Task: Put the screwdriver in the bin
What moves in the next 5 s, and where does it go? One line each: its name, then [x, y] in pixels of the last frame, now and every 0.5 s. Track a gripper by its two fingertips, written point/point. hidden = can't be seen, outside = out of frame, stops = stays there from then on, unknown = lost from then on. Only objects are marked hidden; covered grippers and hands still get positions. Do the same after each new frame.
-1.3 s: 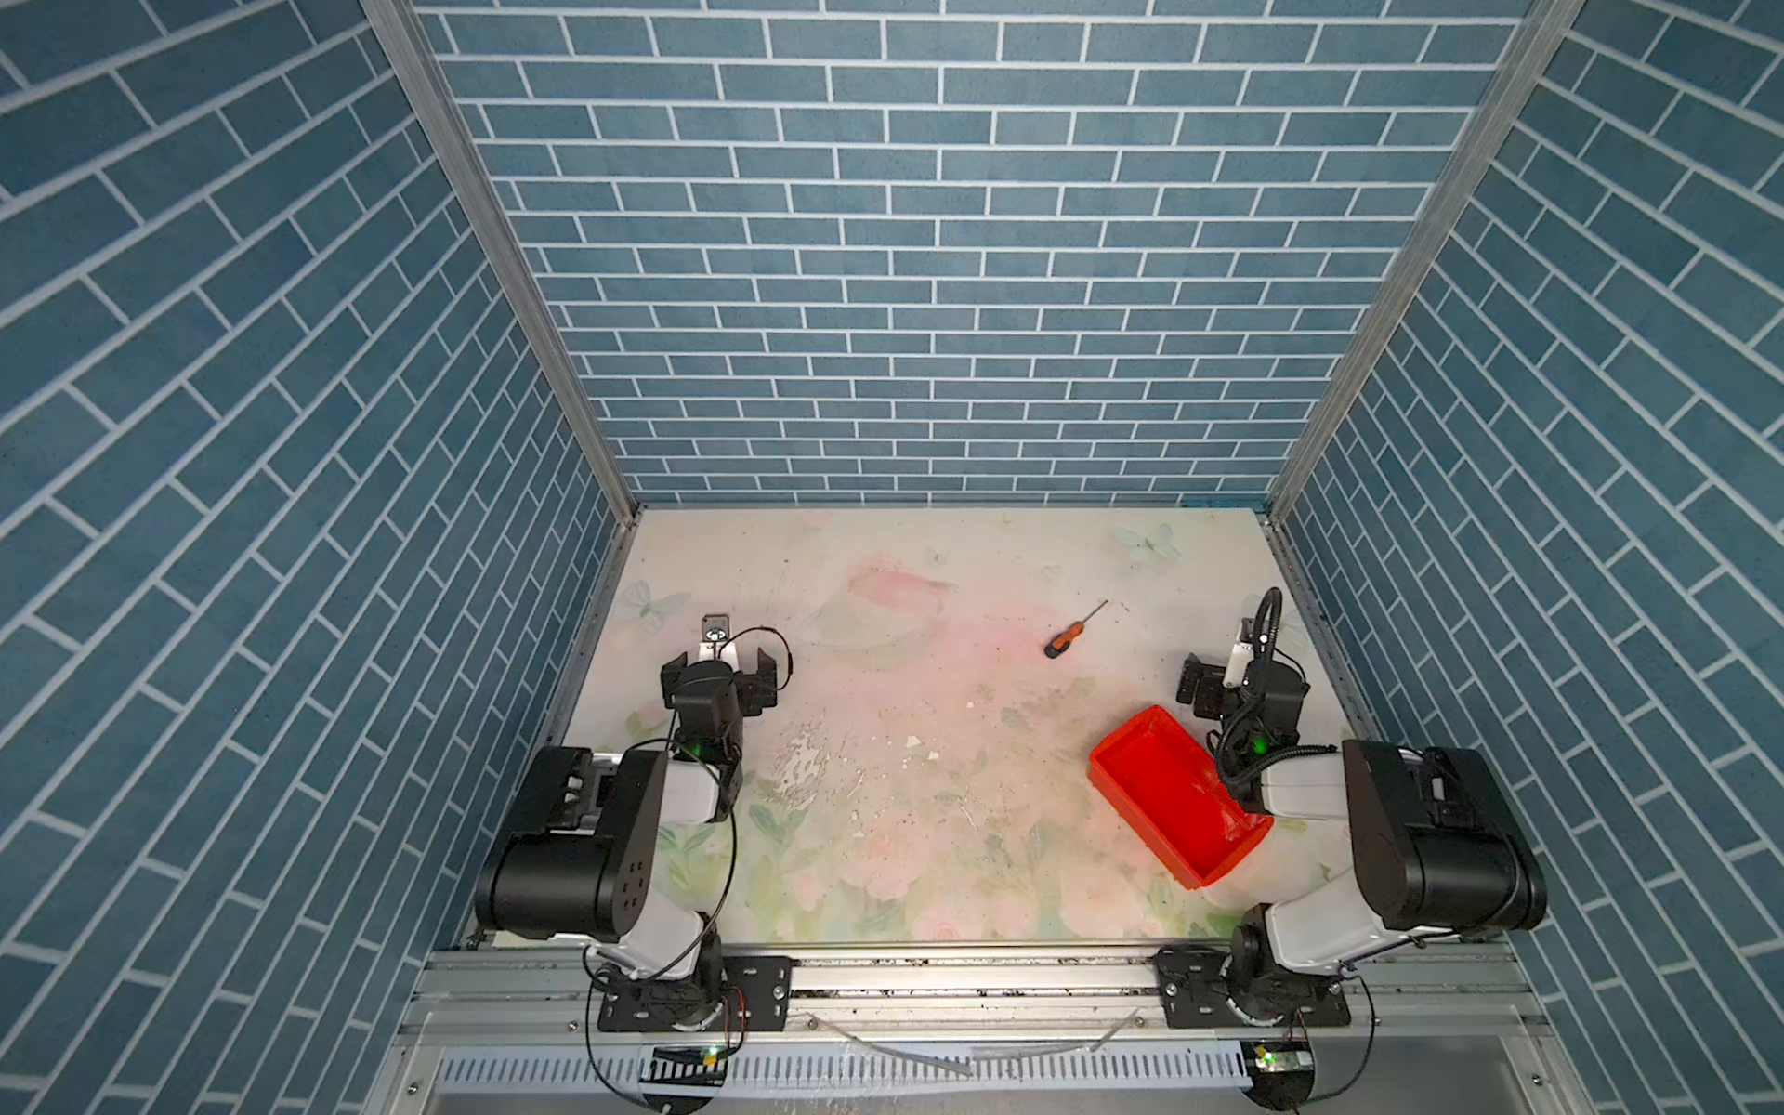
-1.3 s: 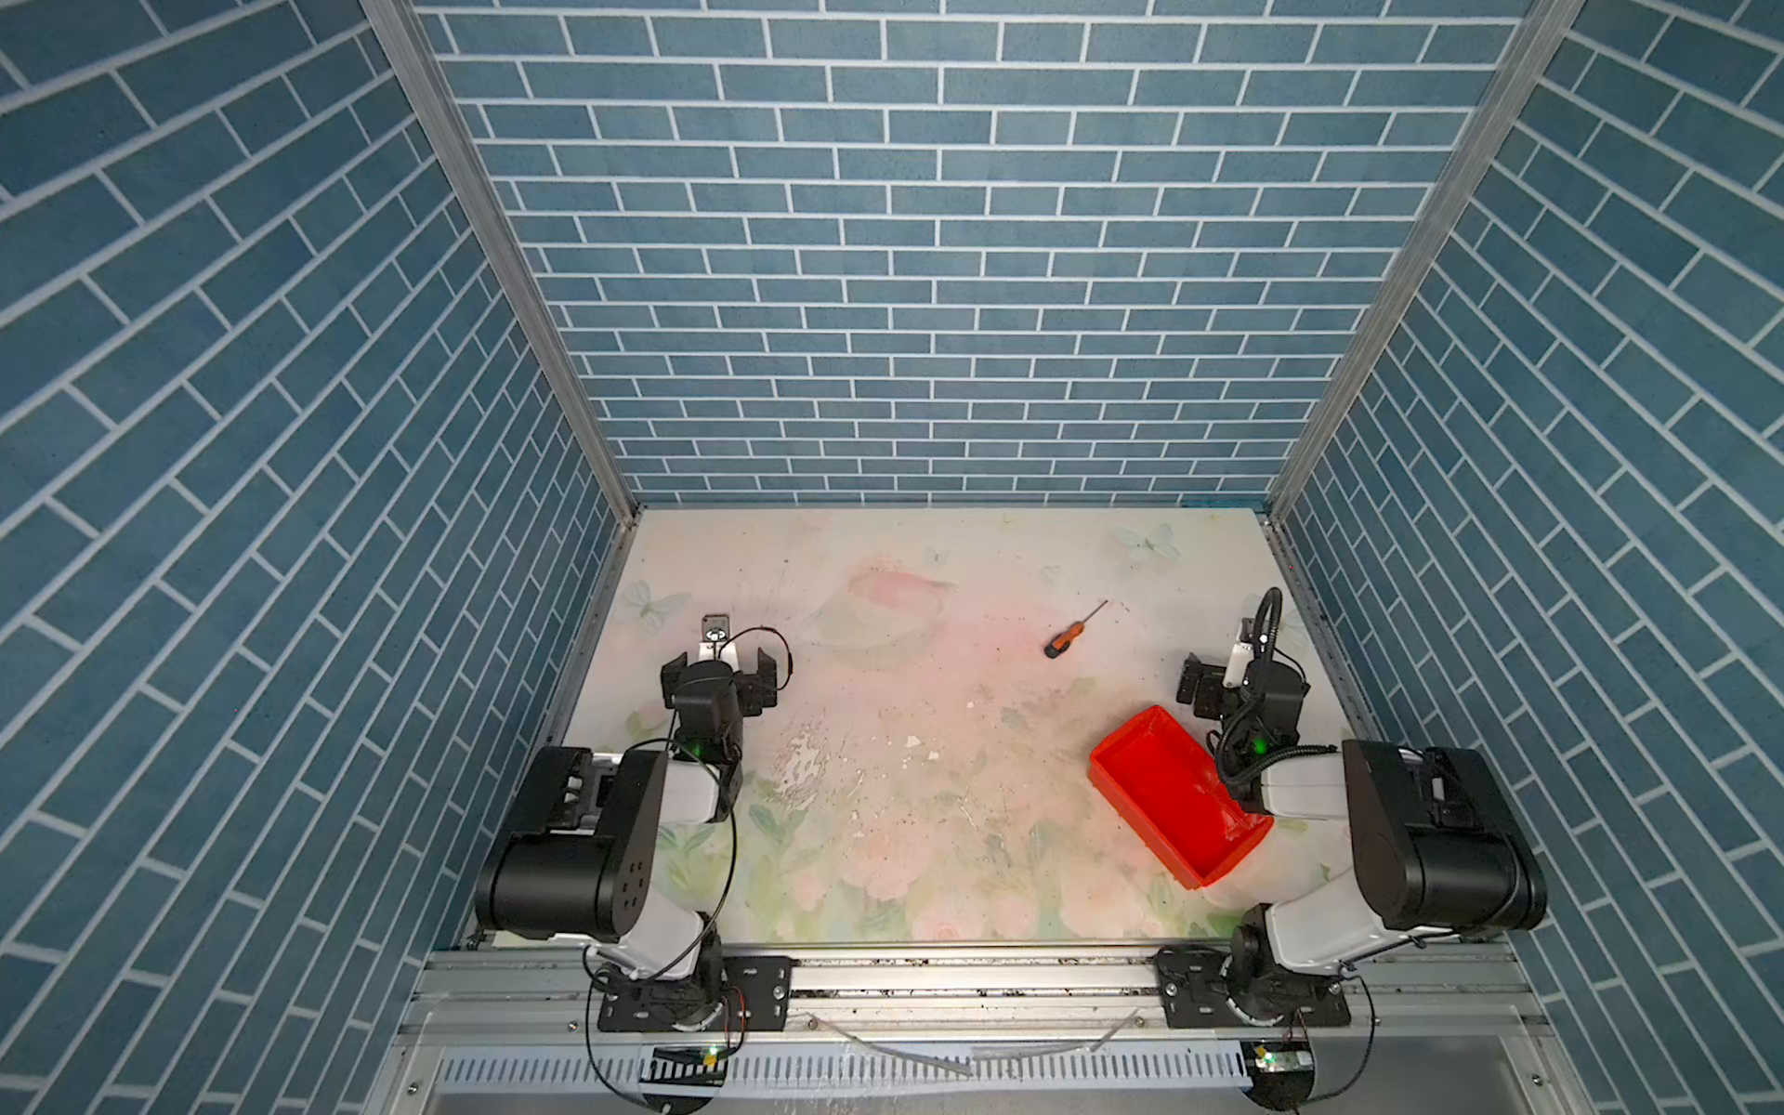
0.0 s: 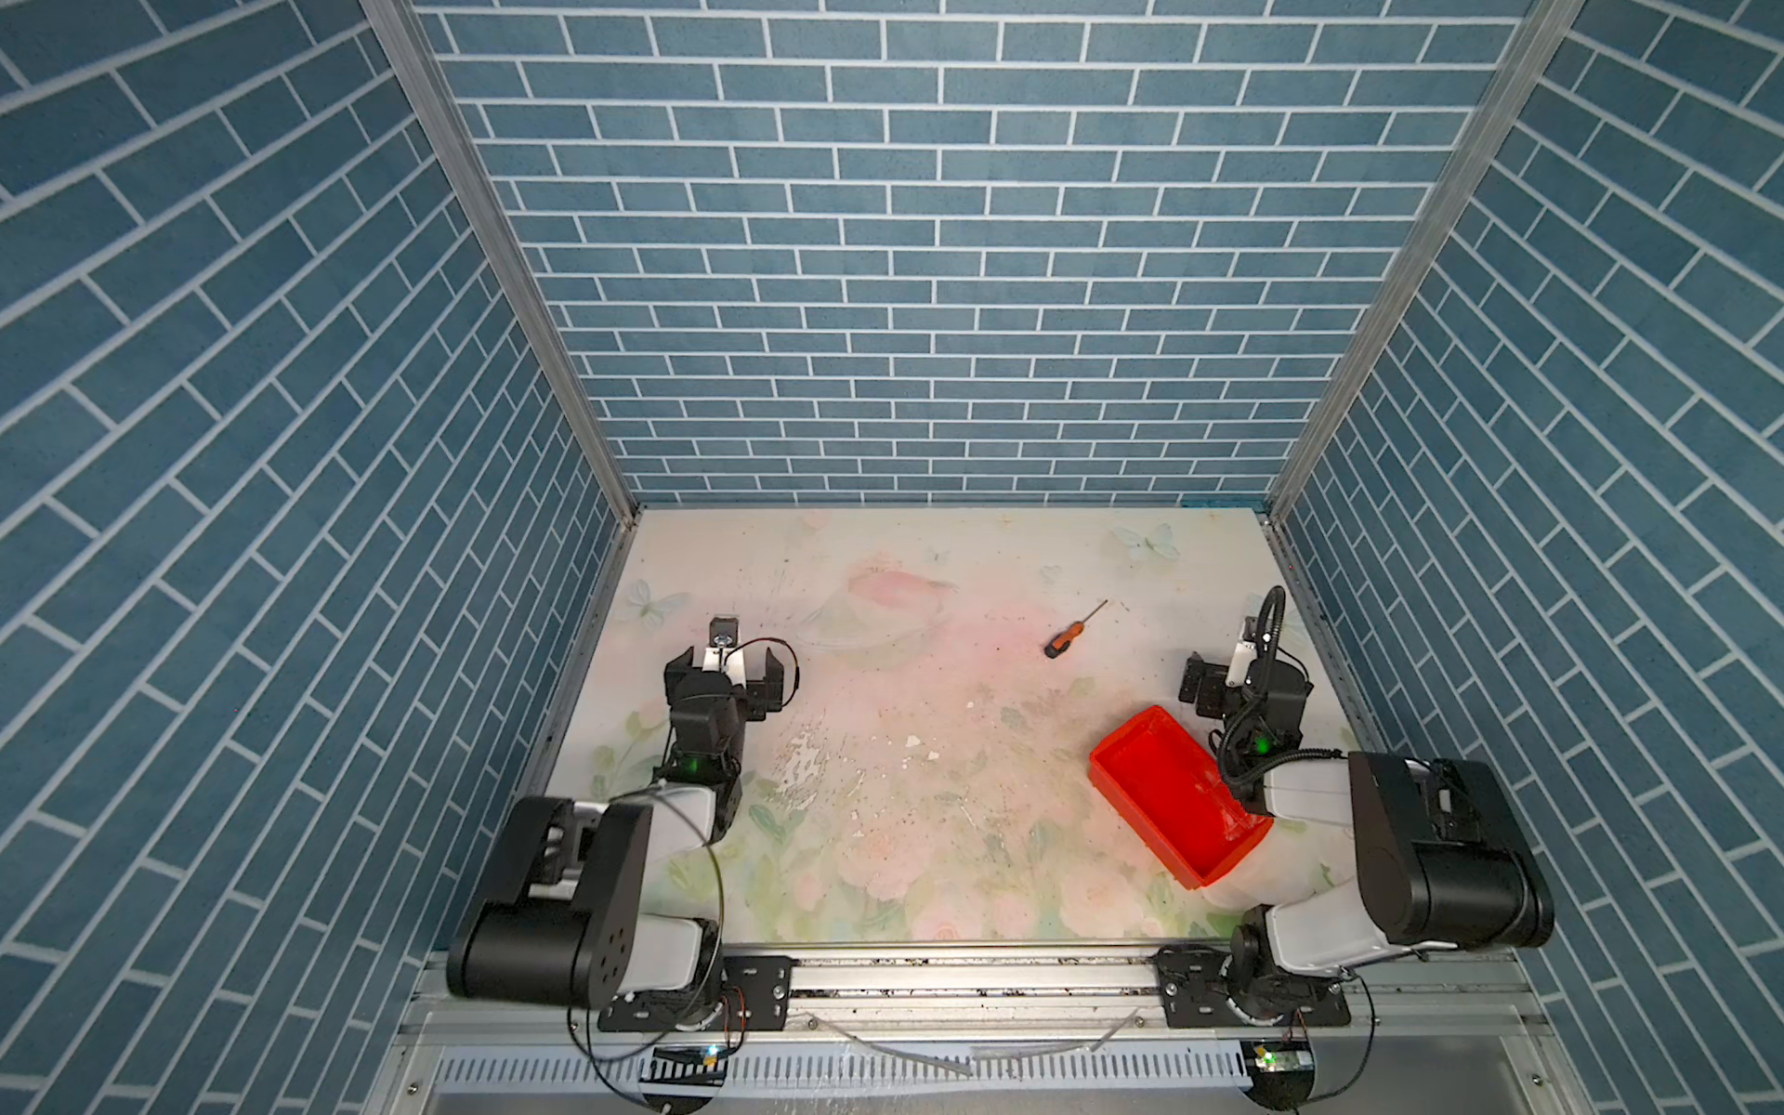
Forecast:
orange-handled screwdriver: [1073, 630] [1073, 630] [1073, 630] [1073, 630] [1073, 630] [1073, 630] [1077, 637] [1076, 633] [1122, 651] [1160, 721] [1167, 772]
left gripper: [688, 649]/[769, 649] [776, 610]/[853, 643] [896, 646]/[954, 707] [958, 673]/[1005, 749] [971, 684]/[1015, 762] [975, 689]/[1019, 767] [976, 690]/[1020, 768] [976, 691]/[1020, 769] [990, 693]/[1034, 773] [1000, 702]/[1041, 785] [1007, 715]/[1044, 798]
right gripper: [1193, 655]/[1271, 655] [1205, 617]/[1283, 621] [1146, 606]/[1214, 619] [1090, 608]/[1139, 630] [1061, 615]/[1100, 641] [1055, 624]/[1086, 644] [1060, 636]/[1085, 647] [1062, 638]/[1087, 641] [1112, 660]/[1137, 661] [1153, 731]/[1177, 729] [1160, 779]/[1182, 776]

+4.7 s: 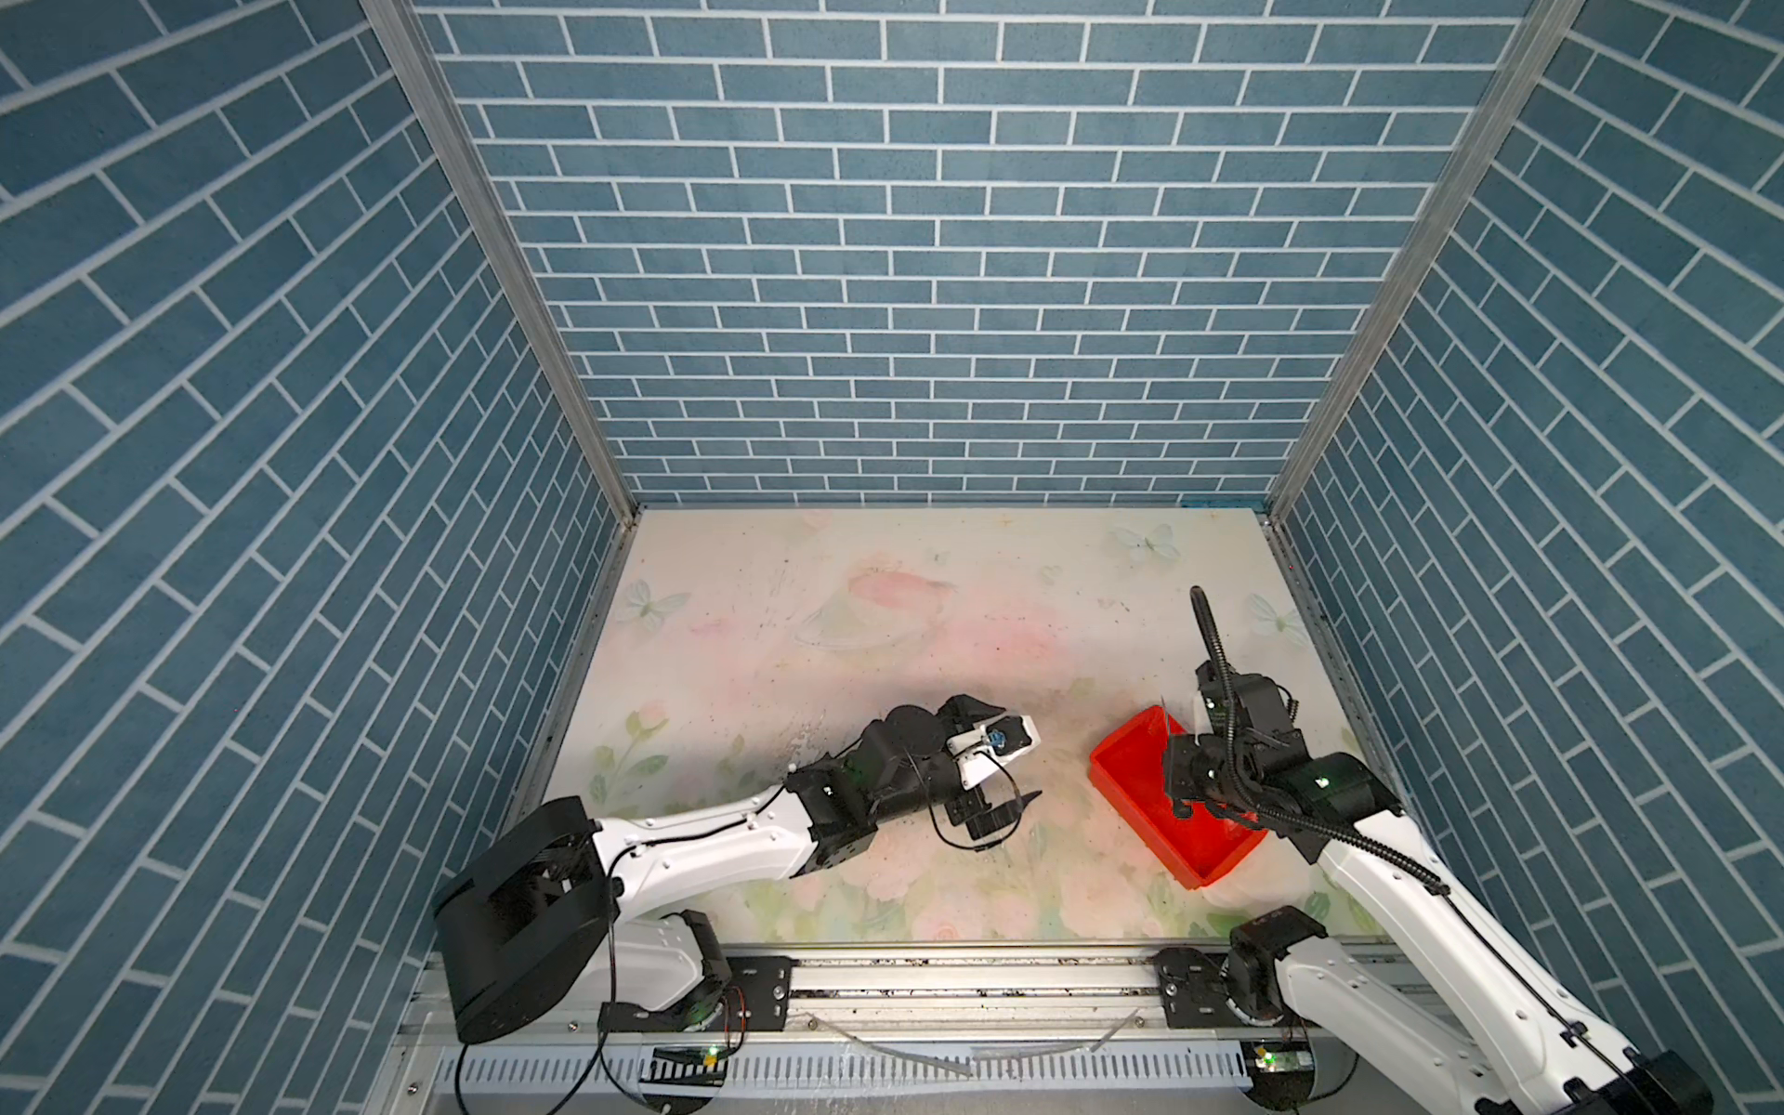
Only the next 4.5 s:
left gripper: [1003, 708]/[1043, 792] [1009, 719]/[1045, 803] [1006, 728]/[1043, 811] [1005, 725]/[1041, 808] [976, 705]/[1018, 784] [863, 650]/[924, 715] [739, 656]/[816, 679] [689, 660]/[770, 663] stops
right gripper: [1168, 772]/[1190, 769] [1154, 783]/[1176, 780] [1140, 783]/[1165, 780] [1133, 771]/[1183, 774] [1140, 739]/[1204, 742] [1153, 658]/[1230, 663] [1184, 657]/[1262, 660] stops

